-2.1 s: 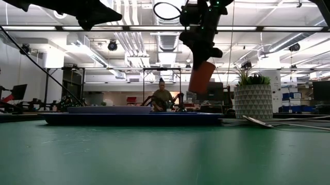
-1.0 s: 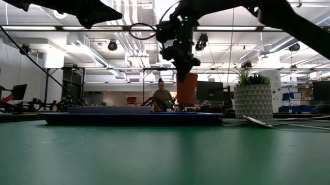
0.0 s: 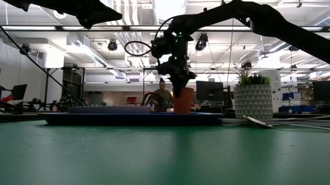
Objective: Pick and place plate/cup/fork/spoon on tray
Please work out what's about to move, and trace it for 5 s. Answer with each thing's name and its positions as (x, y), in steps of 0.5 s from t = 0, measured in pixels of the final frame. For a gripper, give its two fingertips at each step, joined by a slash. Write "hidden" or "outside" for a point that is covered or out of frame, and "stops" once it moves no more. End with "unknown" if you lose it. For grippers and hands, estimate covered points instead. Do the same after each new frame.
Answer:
robot's right gripper: (179, 97)/(179, 97) (179, 98)/(179, 98) (178, 98)/(178, 98) (178, 98)/(178, 98) (177, 98)/(179, 98) (176, 96)/(179, 95) (176, 80)/(178, 81) (181, 64)/(183, 65) (182, 50)/(184, 51) (186, 31)/(186, 35) (229, 32)/(227, 37)

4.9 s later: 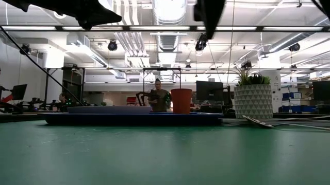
metal spoon: (283, 124) (283, 124) (283, 124) (283, 124) (283, 124) (282, 124) (260, 110) (205, 76) (177, 55) (176, 56) (182, 53)
robot's left gripper: (120, 20)/(120, 20) (120, 19)/(120, 19) (120, 20)/(120, 20) (120, 20)/(120, 20) (120, 20)/(120, 20) (120, 20)/(120, 20) (120, 21)/(120, 21) (121, 29)/(121, 29) (130, 33)/(130, 33) (130, 25)/(130, 25) (122, 6)/(122, 6)
robot's right gripper: (216, 32)/(215, 36) (255, 34)/(255, 39) (283, 62)/(285, 64) (283, 84)/(286, 87) (299, 120)/(300, 119) (300, 128)/(300, 127) (296, 118)/(296, 118) (200, 74)/(200, 74) (167, 39)/(167, 39) (176, 63)/(176, 64) (176, 48)/(176, 49)

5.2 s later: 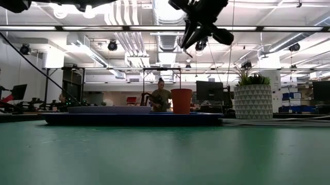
metal spoon: (184, 49) (179, 64) (180, 84) (184, 99) (188, 106) (189, 112) (189, 113) stops
robot's right gripper: (183, 50)/(183, 50) (181, 67)/(181, 67) (183, 85)/(184, 85) (191, 102)/(191, 102) (190, 107)/(190, 107) (192, 116)/(192, 116) (193, 117)/(193, 117) (192, 118)/(195, 118) (188, 111)/(193, 111) (178, 113)/(179, 113) (180, 117)/(180, 117)

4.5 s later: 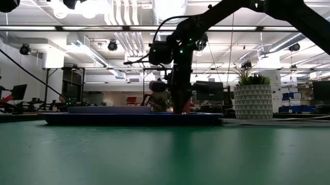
robot's left gripper: outside outside outside outside outside outside (119, 27)/(119, 27) (128, 41)/(128, 41) (130, 34)/(130, 33) (104, 45)/(104, 45) outside
robot's right gripper: (178, 113)/(179, 113) (180, 117)/(180, 117) (183, 118)/(183, 118) (182, 114)/(182, 114) (176, 89)/(176, 89) (183, 73)/(183, 73) (183, 49)/(183, 49) (188, 34)/(188, 34) (195, 28)/(195, 28) (200, 12)/(200, 12) (200, 11)/(200, 11)

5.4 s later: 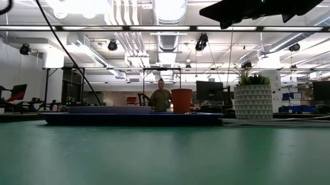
robot's right gripper: (201, 11)/(200, 11) (201, 13)/(201, 13) (201, 14)/(201, 14) (201, 13)/(201, 13) (212, 9)/(212, 9) (228, 4)/(228, 4) stops

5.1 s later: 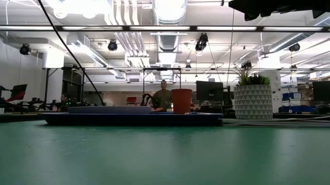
metal fork: hidden hidden hidden hidden hidden hidden (73, 53) (140, 42) (152, 24) (155, 32) (160, 34)
robot's left gripper: outside outside outside outside outside outside (88, 43)/(89, 43) (144, 37)/(144, 37) (155, 12)/(155, 12) (158, 17)/(158, 17) (162, 24)/(162, 24)
robot's right gripper: (229, 3)/(229, 3) (229, 3)/(229, 3) (229, 4)/(229, 4) (229, 4)/(229, 4) (229, 5)/(229, 5) (229, 5)/(229, 5) (229, 3)/(229, 3) outside outside outside (171, 8)/(173, 13)

